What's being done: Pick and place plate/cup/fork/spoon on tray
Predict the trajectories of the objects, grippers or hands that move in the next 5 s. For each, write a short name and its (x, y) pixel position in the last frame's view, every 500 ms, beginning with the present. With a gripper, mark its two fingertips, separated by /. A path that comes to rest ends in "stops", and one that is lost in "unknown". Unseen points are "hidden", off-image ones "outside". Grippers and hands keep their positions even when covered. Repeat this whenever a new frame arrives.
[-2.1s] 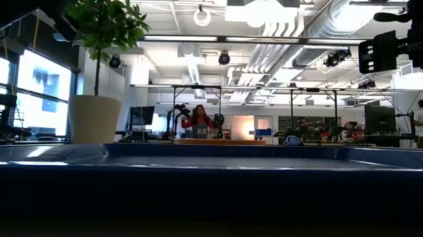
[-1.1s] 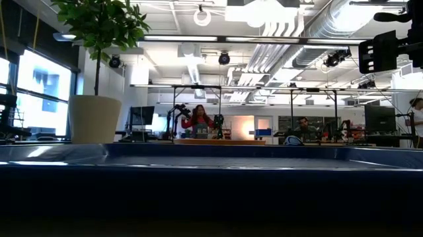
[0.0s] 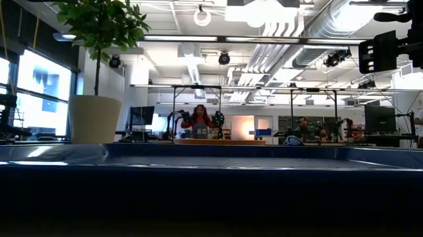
pink translucent cup: hidden hidden hidden hidden hidden hidden hidden hidden (20, 47) (75, 41) (119, 49)
robot's left gripper: outside outside outside outside outside outside outside outside outside (69, 28)/(69, 28) (111, 39)/(111, 39)

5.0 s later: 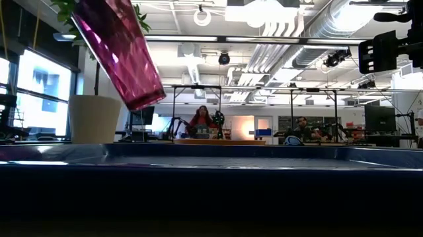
pink translucent cup: (119, 49) (144, 49) (136, 69) (128, 87) (123, 97) (122, 101) stops
robot's left gripper: (111, 39)/(111, 39) (134, 36)/(134, 36) (132, 55)/(132, 55) (129, 68)/(129, 67) (124, 77)/(124, 77) (124, 79)/(124, 79) (124, 80)/(124, 79) (125, 80)/(126, 79) (124, 80)/(125, 78) (135, 62)/(136, 58) (159, 20)/(161, 15)
robot's right gripper: outside/(386, 45) outside/(386, 44) outside/(386, 43) (416, 43)/(362, 54) (400, 48)/(354, 57) (400, 48)/(354, 57) (400, 48)/(354, 57) (400, 48)/(354, 57) (400, 48)/(354, 57) (400, 47)/(354, 56) (396, 6)/(351, 28)

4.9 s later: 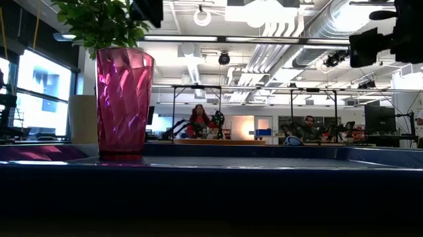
robot's left gripper: (157, 28)/(159, 23) outside outside outside outside outside outside outside outside outside outside
robot's right gripper: (396, 22)/(351, 38) outside outside outside outside/(340, 7) outside outside outside/(281, 7) (245, 23)/(254, 41) (225, 49)/(233, 63) (209, 80)/(215, 86)

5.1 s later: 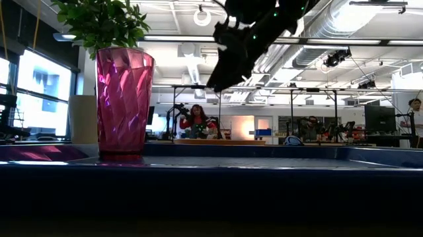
orange plate: (219, 143) (219, 143) (219, 143) (219, 143) (227, 143) (235, 143) (240, 140) (245, 134) (244, 111) (240, 91) (253, 79)
robot's right gripper: (208, 88)/(214, 93) (212, 125)/(216, 125) (216, 146)/(220, 144) (219, 147)/(222, 145) (223, 148)/(224, 147) (224, 147)/(224, 147) (227, 133)/(227, 133) (229, 127)/(229, 127) (225, 98)/(225, 98) (228, 72)/(228, 72) (254, 47)/(254, 47)

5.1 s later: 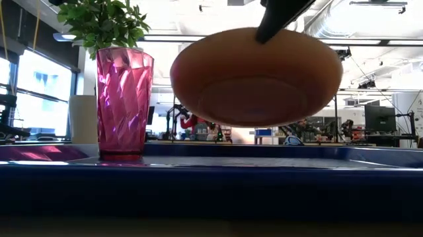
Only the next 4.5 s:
orange plate: (256, 77) (258, 59) (238, 51) (231, 53) (236, 90) (238, 118) (235, 133) (234, 147) stops
robot's right gripper: (263, 42)/(263, 42) (297, 17)/(297, 17) outside (292, 6)/(292, 6) (292, 57)/(292, 57) (299, 105)/(299, 105) (292, 114)/(292, 114) (308, 115)/(295, 117) (282, 69)/(274, 74) (264, 47)/(265, 53)

